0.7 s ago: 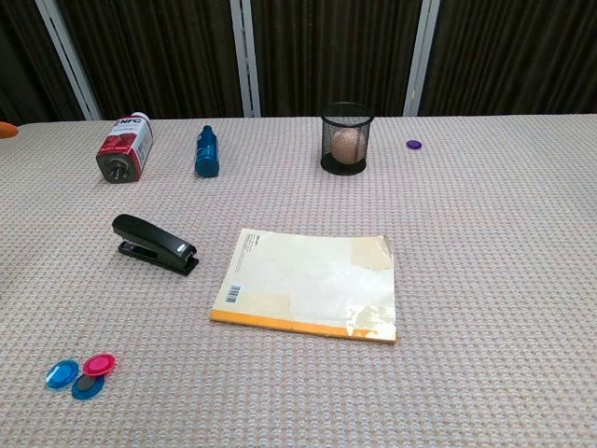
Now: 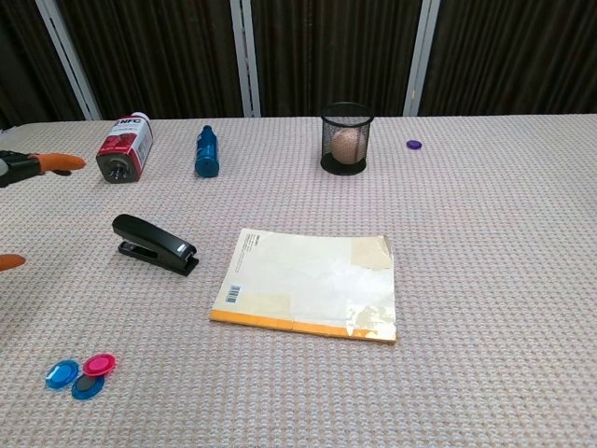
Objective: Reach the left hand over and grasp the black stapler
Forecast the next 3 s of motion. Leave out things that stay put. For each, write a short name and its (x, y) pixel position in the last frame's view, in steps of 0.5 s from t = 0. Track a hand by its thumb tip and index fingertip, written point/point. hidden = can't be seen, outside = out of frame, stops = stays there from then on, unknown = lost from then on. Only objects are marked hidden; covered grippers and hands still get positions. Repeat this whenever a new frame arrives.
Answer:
black stapler: (155, 245) (155, 245) (154, 246) (172, 238) (237, 233) (289, 247) (306, 269)
left robot hand: (24, 259)/(84, 163) (117, 252)/(169, 180) (135, 256)/(165, 213) (163, 249)/(174, 219) (231, 245)/(237, 213) (274, 262)/(301, 214) (279, 288)/(338, 212)

